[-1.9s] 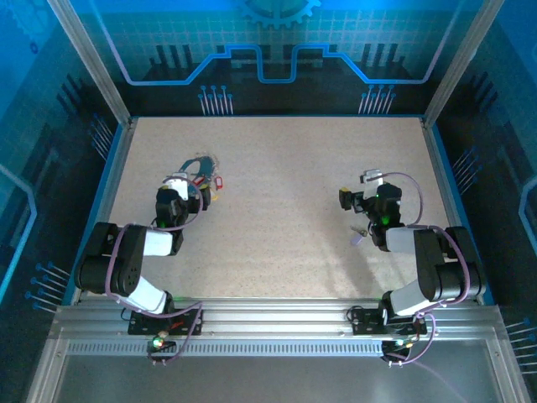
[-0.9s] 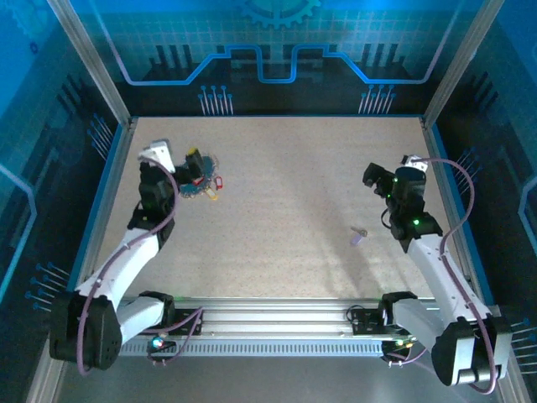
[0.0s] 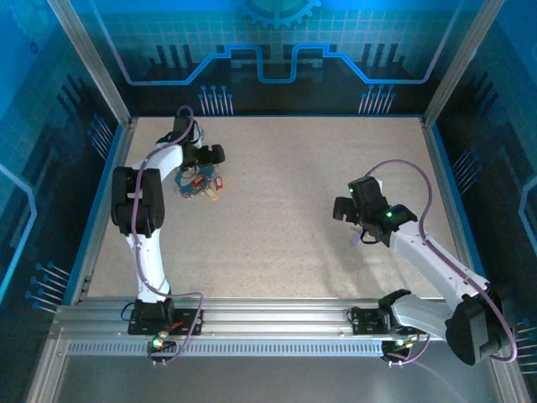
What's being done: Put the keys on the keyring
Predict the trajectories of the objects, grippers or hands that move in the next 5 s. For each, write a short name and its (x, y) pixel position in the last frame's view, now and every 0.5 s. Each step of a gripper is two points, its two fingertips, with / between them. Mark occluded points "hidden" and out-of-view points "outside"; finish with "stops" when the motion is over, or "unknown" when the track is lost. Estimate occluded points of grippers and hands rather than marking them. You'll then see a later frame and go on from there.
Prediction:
large metal keyring with tagged keys: (198, 176) (208, 192) (218, 208) (227, 224) (229, 225) (230, 225) (231, 225) (235, 225) (240, 224) stops
robot's left gripper: (196, 165)/(219, 159) (208, 176)/(230, 168) (225, 201)/(248, 197) (241, 227)/(265, 227) (228, 230)/(253, 230) (193, 222)/(217, 208) (182, 227)/(210, 217) (183, 228)/(211, 218) (185, 228)/(212, 219) stops
robot's right gripper: (342, 206)/(374, 211) (342, 207)/(373, 211) (337, 208)/(368, 212) (332, 208)/(363, 212) (292, 202)/(307, 203) (245, 221)/(261, 226) (246, 224)/(262, 230) (265, 220)/(283, 225) (272, 223)/(273, 223) (272, 226)/(272, 225) (256, 250)/(256, 250)

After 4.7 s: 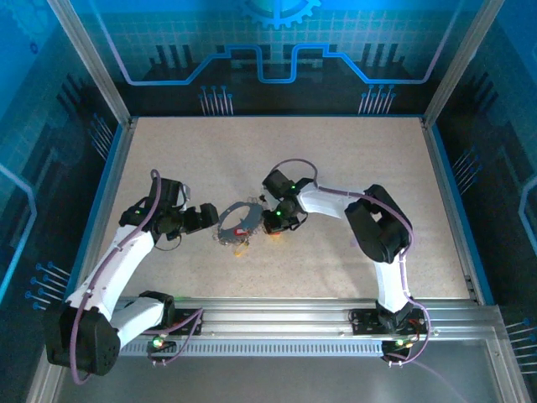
large metal keyring with tagged keys: (242, 224) (241, 228) (243, 228) (243, 228) (243, 228) (243, 229) (243, 229) (243, 229) (252, 237) (261, 245) (262, 249)
robot's left gripper: (187, 228)/(214, 218) (188, 228)/(215, 218) (199, 227)/(223, 218) (201, 228)/(225, 219) (201, 228)/(225, 219) (202, 228)/(226, 219) (202, 227)/(226, 218) (204, 224)/(228, 217) (213, 208)/(229, 213) (238, 232)/(240, 246) (246, 243)/(246, 255)
robot's right gripper: (269, 231)/(270, 231) (248, 256)/(251, 255) (266, 217)/(274, 215) (266, 231)/(274, 229) (263, 234)/(270, 232) (264, 233)/(267, 233) (265, 235)/(267, 235) (264, 233)/(265, 233) (263, 227)/(263, 227) (264, 233)/(264, 232) (259, 238)/(258, 238)

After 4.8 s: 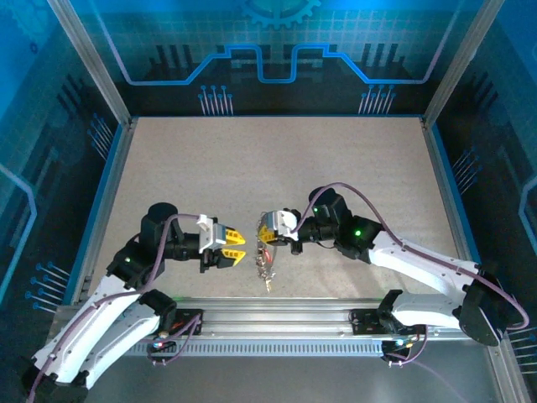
large metal keyring with tagged keys: (266, 250) (256, 248) (254, 247) (255, 249) (256, 250) (257, 250) (260, 251) stops
robot's left gripper: (245, 242)/(245, 253) (248, 242)/(249, 252) (250, 242)/(250, 249) (252, 241)/(252, 245) (253, 243)/(253, 244) (255, 244)/(255, 244) (256, 242)/(256, 243) (257, 243)/(257, 244) (256, 243)/(257, 252) (258, 239)/(258, 242) (258, 241)/(258, 246)

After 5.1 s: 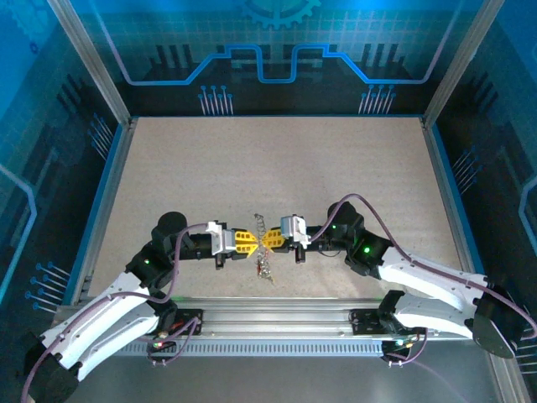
large metal keyring with tagged keys: (263, 249) (263, 249) (263, 248) (263, 247) (261, 241) (258, 235) stops
key with purple tag: hidden hidden hidden hidden hidden (358, 236) (358, 236) (358, 236) hidden (347, 235) (347, 235)
robot's left gripper: (258, 241)/(258, 246) (259, 243)/(259, 244) (261, 242)/(261, 243) (261, 240)/(261, 241) (254, 235)/(254, 236) (253, 229)/(254, 230) stops
robot's right gripper: (263, 240)/(263, 240) (263, 241)/(263, 240) (263, 241)/(263, 240) (265, 241)/(265, 232) (293, 216)/(313, 199) (354, 227)/(368, 235) (360, 231)/(368, 236) (352, 231)/(360, 235) (330, 233)/(339, 237) (350, 225)/(359, 229) (347, 228)/(355, 232)

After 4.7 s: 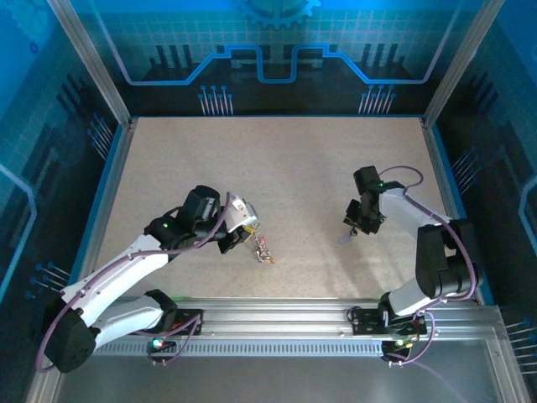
key with purple tag: (347, 235) (347, 235) (347, 235) (347, 235) (347, 235) (347, 235) (348, 235) (349, 235) hidden (296, 233) (275, 242)
robot's right gripper: (350, 224)/(358, 228) (348, 229)/(354, 231) (351, 230)/(355, 231) (350, 230)/(354, 232) (349, 232)/(355, 234) (352, 233)/(356, 234) (354, 235)/(357, 236) (356, 232)/(356, 232) (327, 213)/(328, 213) (296, 227)/(296, 226) (272, 235)/(272, 234)

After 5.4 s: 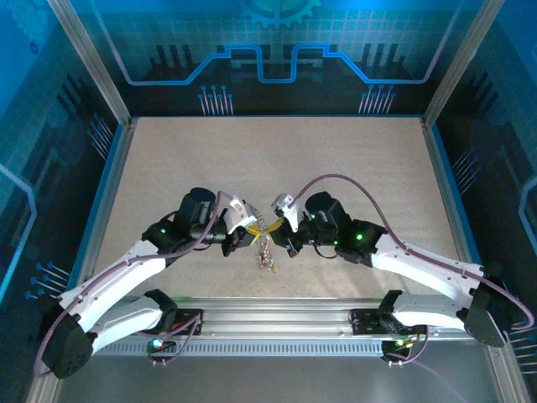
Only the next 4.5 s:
key with purple tag: (268, 238) (270, 239) (273, 239) (286, 243) (307, 250) (328, 258) (317, 251) hidden hidden hidden
robot's right gripper: (268, 232)/(269, 231) (271, 231)/(271, 231) (274, 231)/(275, 230) (279, 232)/(279, 231) (316, 229)/(317, 229) (331, 248)/(331, 249) (316, 235)/(327, 239) (283, 249)/(287, 236) (270, 252)/(270, 243) (266, 244)/(266, 240)

